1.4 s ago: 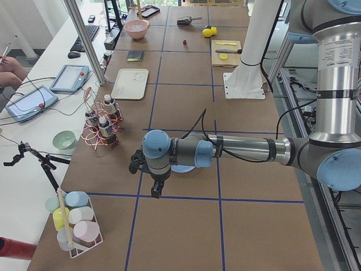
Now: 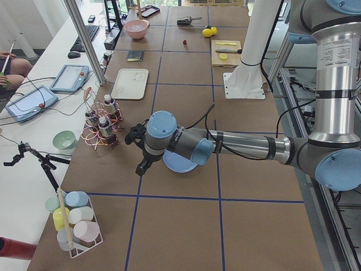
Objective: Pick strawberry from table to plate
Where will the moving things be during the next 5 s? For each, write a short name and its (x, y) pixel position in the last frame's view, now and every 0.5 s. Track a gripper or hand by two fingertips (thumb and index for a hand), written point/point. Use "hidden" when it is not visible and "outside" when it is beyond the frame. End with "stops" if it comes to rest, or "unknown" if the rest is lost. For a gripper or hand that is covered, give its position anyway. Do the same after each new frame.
blue plate: (180, 156) (180, 156) (180, 156) (180, 156) (180, 156) (180, 155) (180, 153) (181, 136) (179, 109) (180, 88) (184, 83)
human hand on the left: (8, 78)/(11, 83) (14, 78)/(16, 83) (19, 78)/(20, 83) (23, 79)/(24, 83) (21, 81)/(21, 86) (22, 69)/(23, 73) (23, 56)/(25, 59) (25, 50)/(27, 52) stops
human hand on the right: (11, 54)/(15, 57) (20, 52)/(24, 56) (29, 50)/(32, 54) (37, 49)/(39, 54) (32, 53)/(34, 58) (31, 55)/(33, 61) stops
robot's left gripper: (143, 172)/(156, 157) (133, 163)/(147, 149) (146, 164)/(159, 150) (157, 170)/(165, 155) (168, 176)/(173, 163) (174, 175)/(176, 166) (175, 170)/(175, 170) (177, 153)/(177, 152) (171, 121)/(171, 120) (177, 98)/(177, 98) (183, 92)/(183, 92)

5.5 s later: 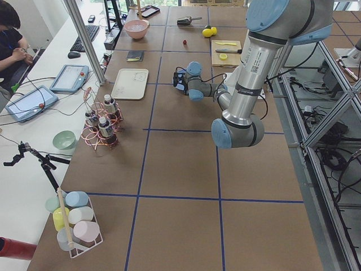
human hand on the left: (24, 53)/(26, 55) (24, 53)/(26, 56) (21, 59)/(24, 63) (17, 70)/(20, 75) (13, 80)/(16, 87) outside outside outside outside outside outside
robot's left gripper: (185, 91)/(185, 91) (186, 92)/(186, 91) (186, 93)/(186, 92) (184, 96)/(185, 89) (170, 98)/(174, 87) (144, 118)/(154, 108) (133, 165)/(145, 151) (148, 204)/(158, 184) (157, 202)/(162, 180) (156, 200)/(161, 178) (156, 199)/(161, 177)
robot's right gripper: (184, 1)/outside (184, 1)/outside (184, 1)/outside (183, 0)/outside outside outside (179, 4)/(175, 1) (179, 8)/(175, 4) (180, 15)/(177, 11) (181, 29)/(179, 24) (183, 41)/(181, 35)

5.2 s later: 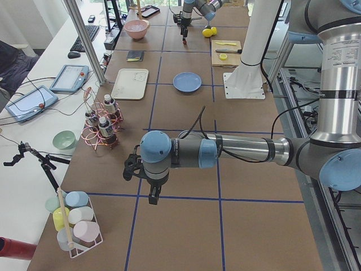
red strawberry: (184, 42) (184, 42) (184, 42) (184, 42) (184, 42) (183, 45) (181, 56) (182, 67) (185, 80) stops
robot's right gripper: (185, 43)/(183, 38) (185, 46)/(183, 41) (185, 47)/(183, 41) (185, 47)/(184, 42) (185, 47)/(184, 43) (184, 47)/(184, 45) (181, 58)/(181, 55) (178, 75)/(178, 73) (183, 85)/(184, 82) (186, 87)/(186, 84) (187, 87)/(187, 84)

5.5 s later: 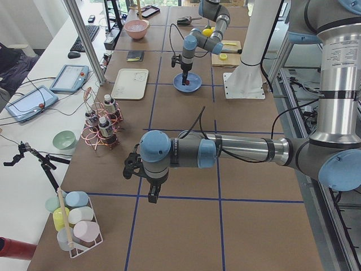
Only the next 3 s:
robot's right gripper: (184, 87)/(185, 79) (169, 63)/(170, 56) (166, 30)/(164, 24) (175, 8)/(173, 3) (186, 5)/outside stops

